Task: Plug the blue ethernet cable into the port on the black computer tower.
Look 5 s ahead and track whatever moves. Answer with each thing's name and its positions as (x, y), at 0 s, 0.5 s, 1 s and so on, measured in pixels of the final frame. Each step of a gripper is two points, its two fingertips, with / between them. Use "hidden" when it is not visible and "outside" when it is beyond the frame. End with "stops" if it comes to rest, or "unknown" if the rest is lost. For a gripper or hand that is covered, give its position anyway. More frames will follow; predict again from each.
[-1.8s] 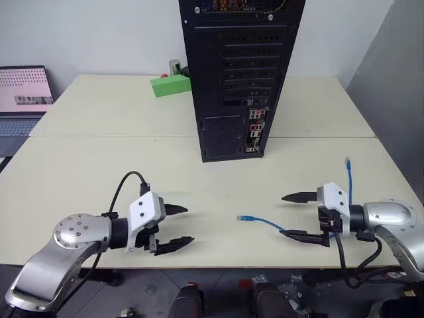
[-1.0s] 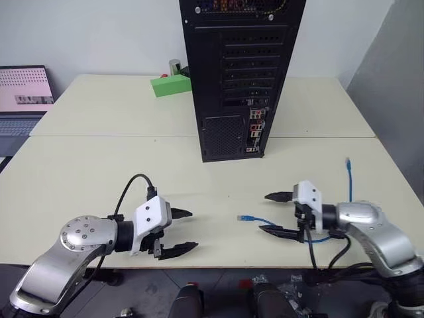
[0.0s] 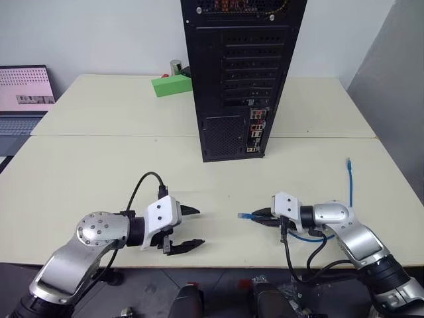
blue ethernet cable: (310, 213) (303, 209) (299, 207) (299, 207) (299, 206) (298, 205) (298, 204) (298, 205) (298, 204) (302, 199) (306, 187)
left gripper: (200, 212)/(205, 241) (214, 203)/(217, 230) (224, 200)/(226, 224) (224, 204)/(225, 215) (225, 203)/(225, 209) (227, 198)/(225, 205) (228, 193)/(225, 201) (229, 194)/(226, 202) (228, 192)/(226, 201) (215, 177)/(223, 193) (203, 156)/(223, 176)
right gripper: (252, 213)/(252, 219) (242, 208)/(242, 214) (235, 205)/(235, 211) (235, 205)/(235, 210) (236, 202)/(234, 210) (238, 196)/(234, 210) (240, 191)/(233, 211) (234, 195)/(230, 206) (234, 196)/(231, 201) (246, 180)/(244, 184) (261, 151)/(258, 154)

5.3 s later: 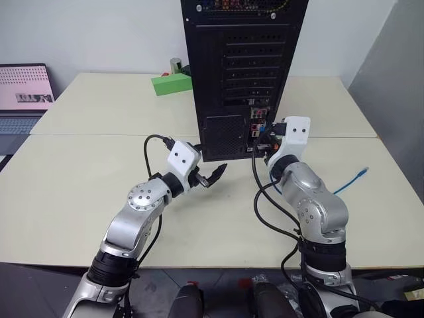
right gripper: (265, 131)/(262, 133) (263, 129)/(260, 132) (259, 130)/(257, 133) (257, 130)/(254, 133) (255, 130)/(252, 133) (256, 131)/(253, 134) (258, 135)/(255, 138) (257, 133)/(255, 136) stops

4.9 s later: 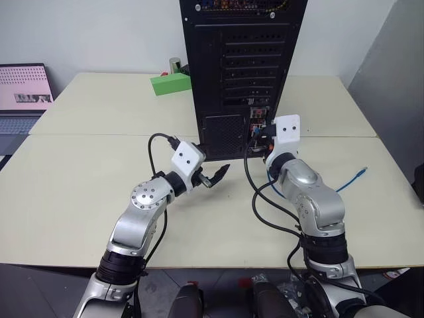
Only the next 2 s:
blue ethernet cable: (303, 179) (303, 179) (300, 178) (293, 175) (289, 174)
right gripper: (259, 131)/(256, 133) (258, 131)/(256, 134) (256, 130)/(253, 133) (249, 128)/(247, 130) (244, 127)/(242, 129)

